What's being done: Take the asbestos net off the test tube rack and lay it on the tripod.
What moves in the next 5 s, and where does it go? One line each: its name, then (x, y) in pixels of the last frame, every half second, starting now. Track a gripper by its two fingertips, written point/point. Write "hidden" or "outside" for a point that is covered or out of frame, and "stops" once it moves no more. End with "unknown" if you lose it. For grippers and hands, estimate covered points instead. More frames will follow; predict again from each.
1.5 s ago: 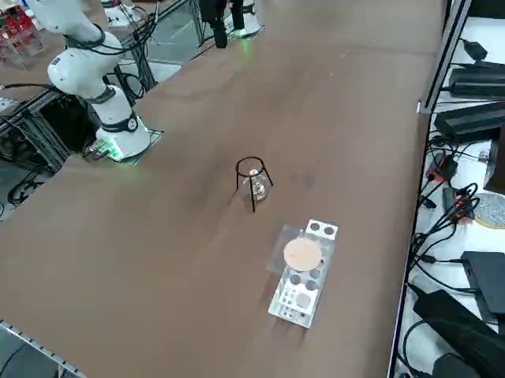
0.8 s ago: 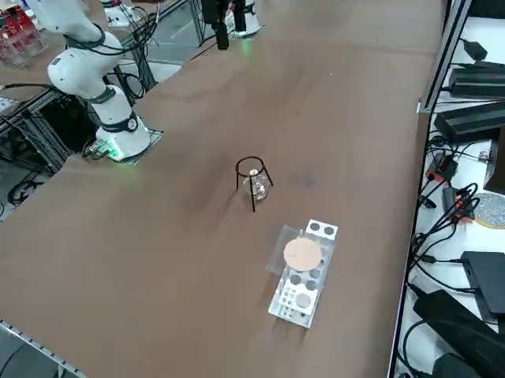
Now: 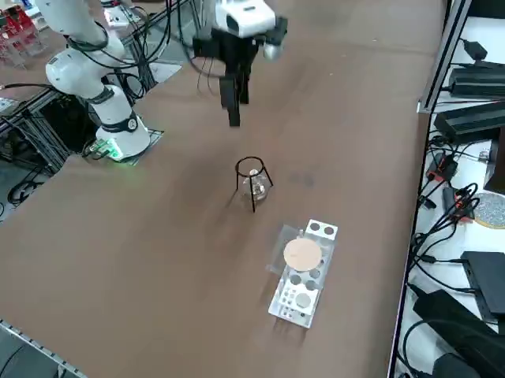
gripper: (234, 122)/(244, 101) (249, 167)/(239, 146) (265, 196)/(240, 181) (272, 216)/(243, 209) (285, 228)/(256, 224) (290, 237)/(262, 234) (292, 240)/(267, 238) (296, 243)/(274, 243) (295, 248)/(278, 247) (291, 249)/(282, 249) (289, 248)/(287, 248)

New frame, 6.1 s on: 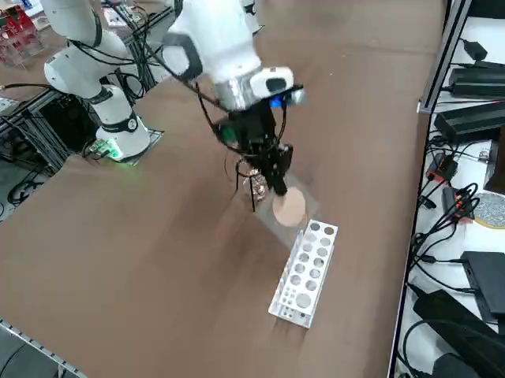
square asbestos net with beige centre: (289, 207) (283, 160) (280, 125) (282, 128) (270, 137) (257, 145) (248, 151) (247, 154) (246, 158) (246, 161) (247, 164)
gripper: (278, 193)/(277, 193) (271, 139)/(270, 139) (279, 105)/(279, 105) (286, 111)/(286, 111) (277, 123)/(278, 123) (262, 134)/(262, 135) (254, 142)/(254, 142) (253, 148)/(253, 148) (253, 150)/(253, 150) (254, 151)/(254, 151) (255, 154)/(255, 154)

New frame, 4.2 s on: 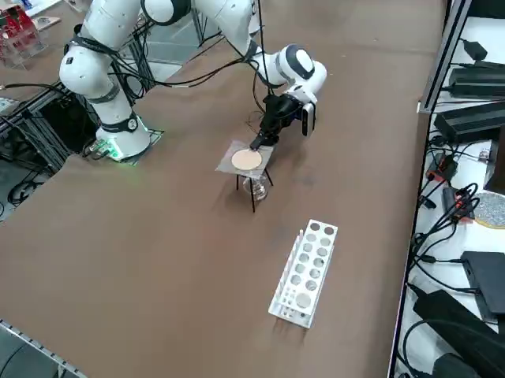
gripper: (253, 150)/(253, 151) (254, 152)/(254, 152) (254, 155)/(254, 155) (252, 155)/(252, 157) (255, 144)/(254, 158) (261, 122)/(260, 137) (272, 97)/(275, 104) (269, 92)/(280, 87) (261, 89)/(273, 71) (257, 74)/(272, 53) (226, 70)/(243, 49)

